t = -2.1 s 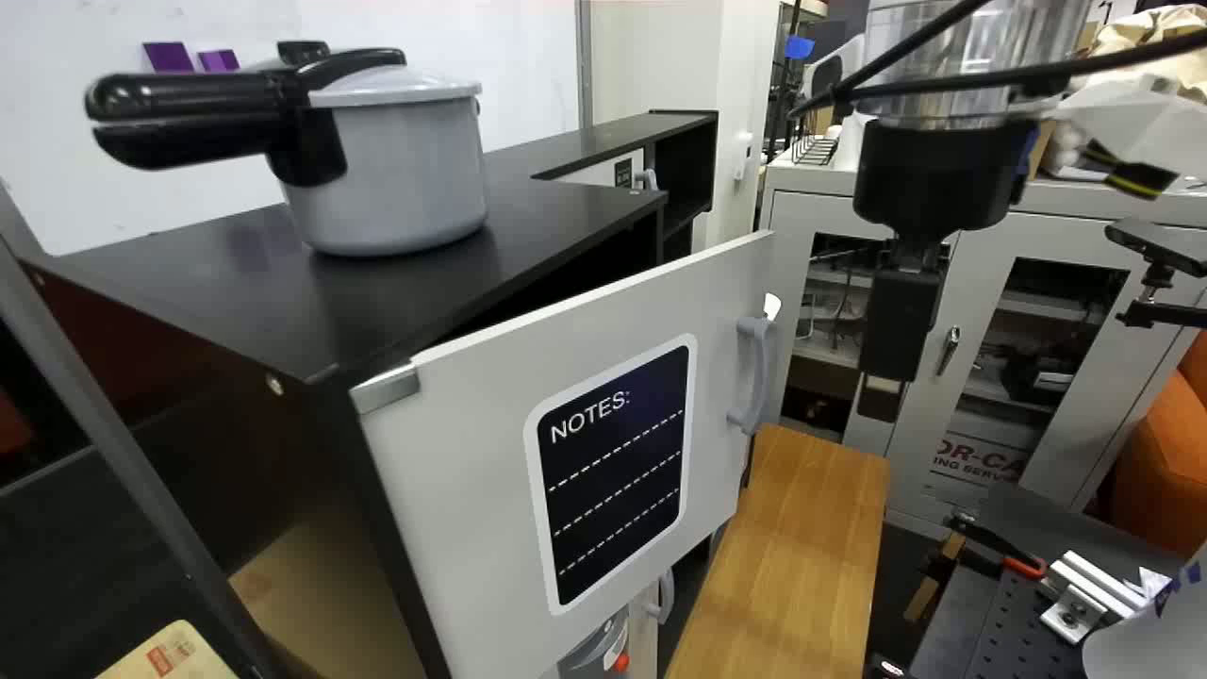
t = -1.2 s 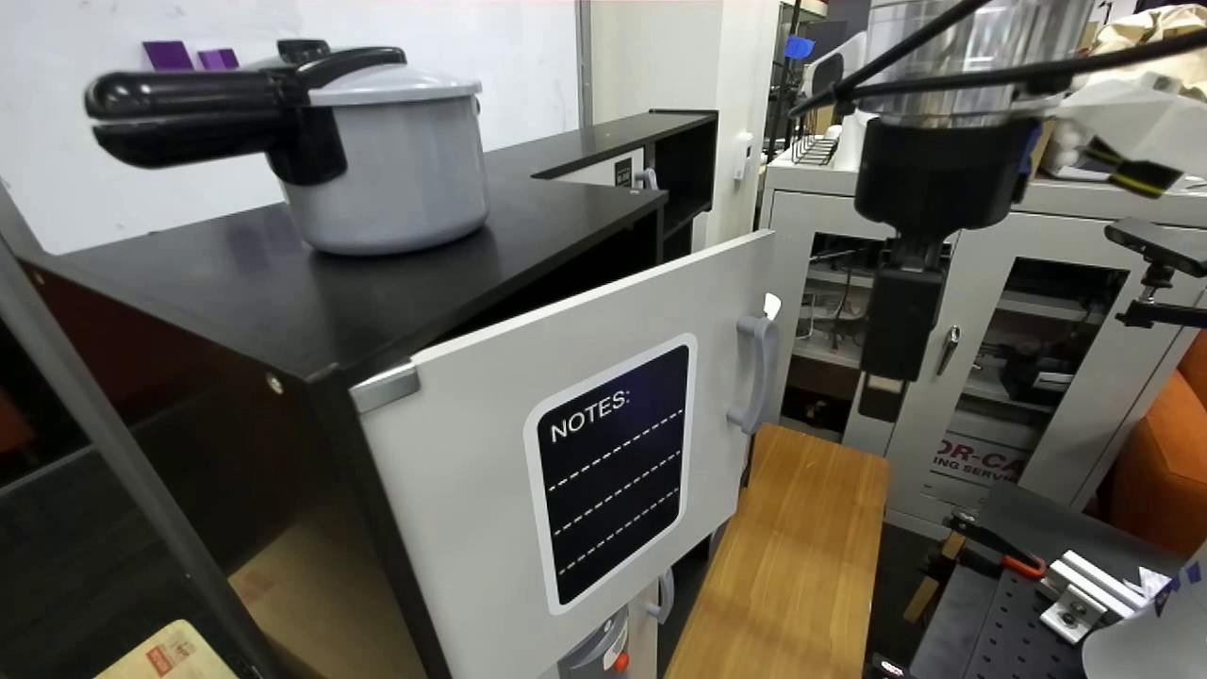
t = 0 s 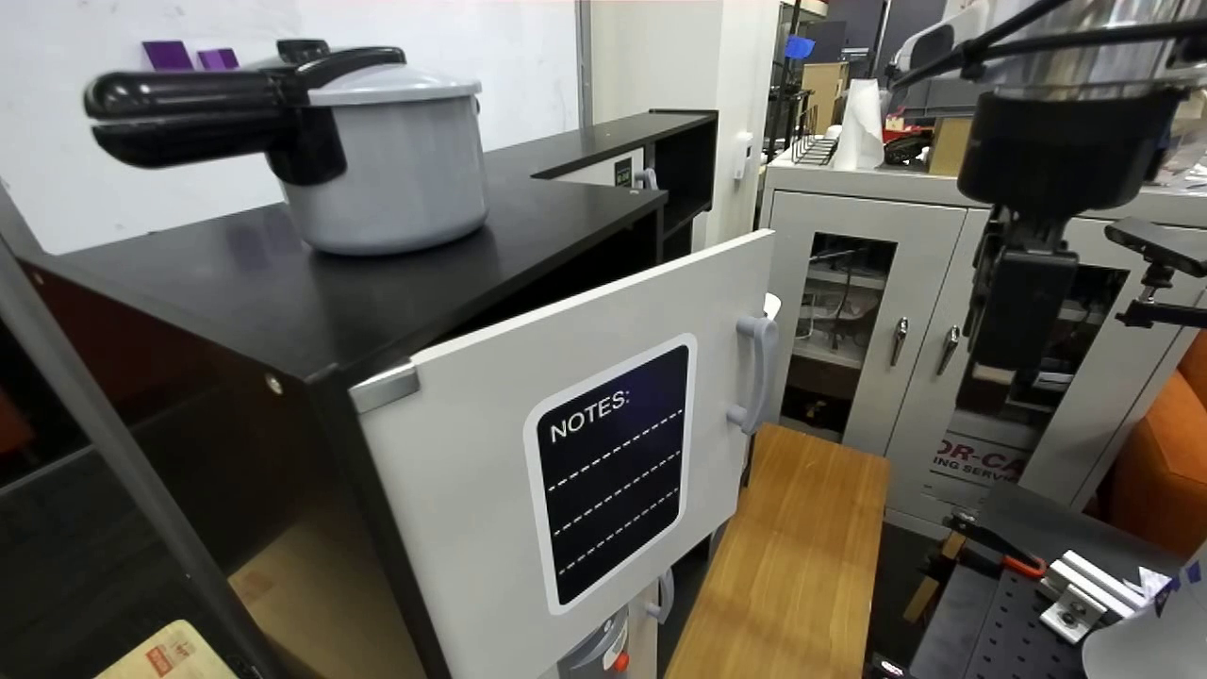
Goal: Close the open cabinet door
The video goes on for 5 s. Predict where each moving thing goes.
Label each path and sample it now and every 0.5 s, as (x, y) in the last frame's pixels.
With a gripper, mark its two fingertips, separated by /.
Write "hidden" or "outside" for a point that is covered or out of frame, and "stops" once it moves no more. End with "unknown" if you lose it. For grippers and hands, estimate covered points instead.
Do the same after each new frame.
black robot gripper: (981, 411)/(962, 379) (979, 411)/(960, 379) (917, 391)/(909, 363) (885, 392)/(880, 365) (865, 402)/(861, 374) (837, 400)/(839, 372) (832, 396)/(834, 368) (783, 369)/(793, 346) (764, 381)/(775, 359) (747, 412)/(758, 386) (732, 439)/(745, 409)

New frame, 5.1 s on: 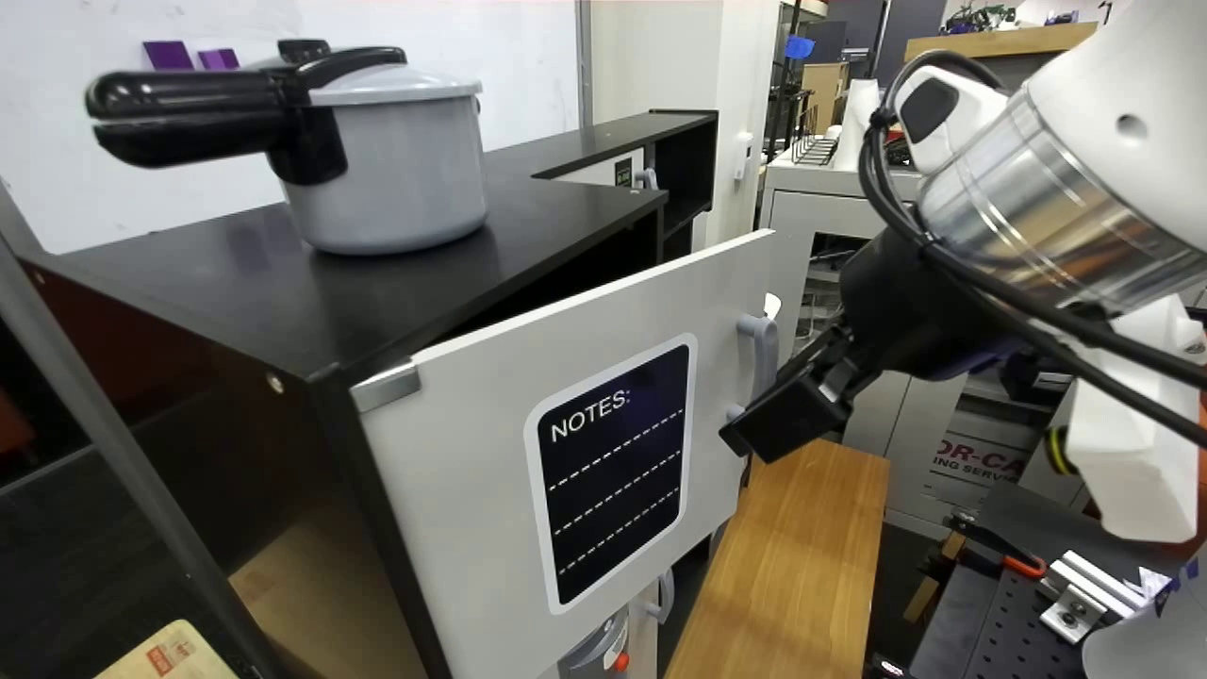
grey cabinet door with notes panel: (585, 458) (585, 458) (585, 458) (585, 458) (582, 457) (577, 455) (564, 449) (544, 442) (534, 439) stops
black robot gripper: (728, 445)/(741, 415) (715, 449)/(731, 418) (707, 442)/(726, 413) (707, 439)/(728, 409) (714, 429)/(735, 400) (722, 411)/(743, 384) (697, 395)/(719, 369) (663, 377)/(686, 354) (644, 371)/(667, 347) (669, 373)/(690, 348) (725, 375)/(741, 351)

